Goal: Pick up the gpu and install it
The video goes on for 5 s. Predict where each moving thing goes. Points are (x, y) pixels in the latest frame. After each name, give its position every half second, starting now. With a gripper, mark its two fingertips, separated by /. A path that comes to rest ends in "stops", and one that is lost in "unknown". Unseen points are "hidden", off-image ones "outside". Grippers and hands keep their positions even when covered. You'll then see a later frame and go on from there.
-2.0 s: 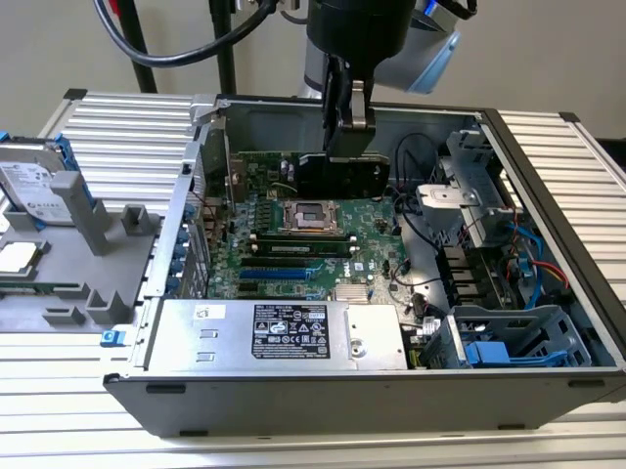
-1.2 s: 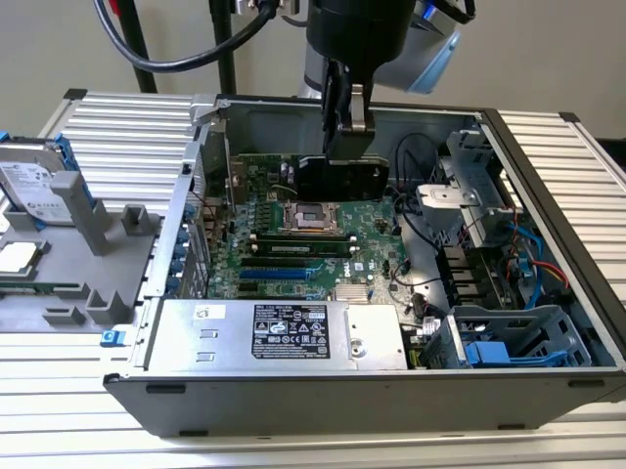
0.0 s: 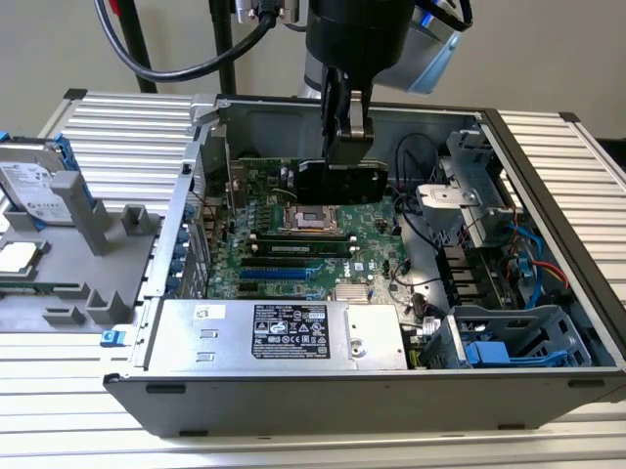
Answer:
green GPU card with black cooler: (307, 182) (306, 183) (306, 185) (306, 187) (306, 189) (306, 190) (306, 190) (306, 191) stops
gripper: (330, 174)/(330, 174) (330, 176)/(330, 176) (329, 178)/(329, 178) (329, 181)/(329, 181) (329, 183)/(329, 183) (329, 183)/(329, 183) (329, 183)/(329, 183) (328, 184)/(328, 184) stops

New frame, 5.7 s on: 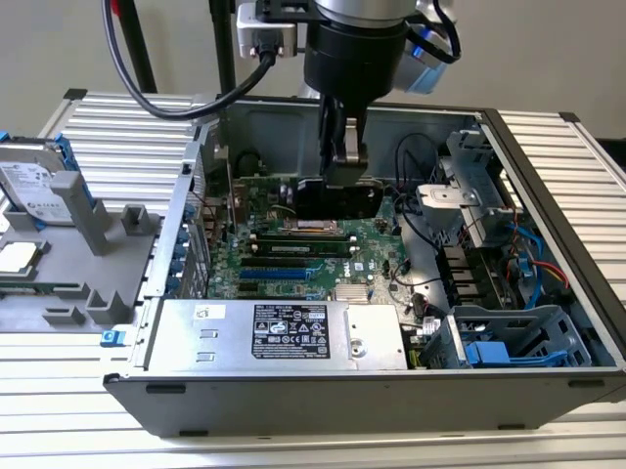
green GPU card with black cooler: (305, 197) (305, 200) (305, 202) (305, 203) (305, 203) (305, 203) (305, 205) (304, 207) stops
gripper: (327, 192)/(327, 192) (327, 195)/(327, 195) (326, 197)/(326, 197) (326, 198)/(326, 198) (326, 198)/(326, 198) (326, 198)/(326, 198) (326, 200)/(326, 200) (325, 202)/(325, 202) stops

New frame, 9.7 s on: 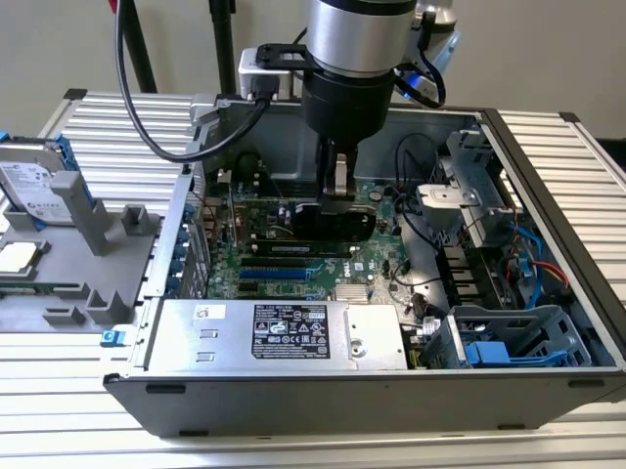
green GPU card with black cooler: (302, 220) (301, 222) (300, 224) (299, 226) (298, 228) (296, 232) (295, 235) (293, 236) (290, 238) (285, 240) (279, 243)
gripper: (323, 217)/(323, 217) (321, 220)/(321, 220) (320, 222)/(320, 222) (320, 223)/(320, 223) (319, 224)/(319, 224) (317, 227)/(317, 227) (315, 230)/(315, 230) (313, 232)/(313, 232) (309, 235)/(309, 235) (304, 237)/(304, 237) (299, 240)/(299, 240)

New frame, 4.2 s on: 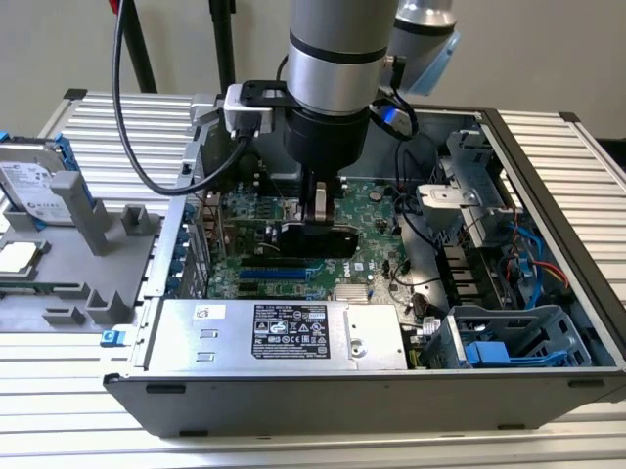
green GPU card with black cooler: (289, 238) (283, 241) (277, 244) (272, 246) (268, 248) (266, 250) stops
gripper: (307, 236)/(307, 236) (302, 238)/(302, 238) (297, 241)/(297, 241) (292, 243)/(292, 243) (287, 246)/(287, 246) (284, 248)/(284, 248) (283, 250)/(283, 250) stops

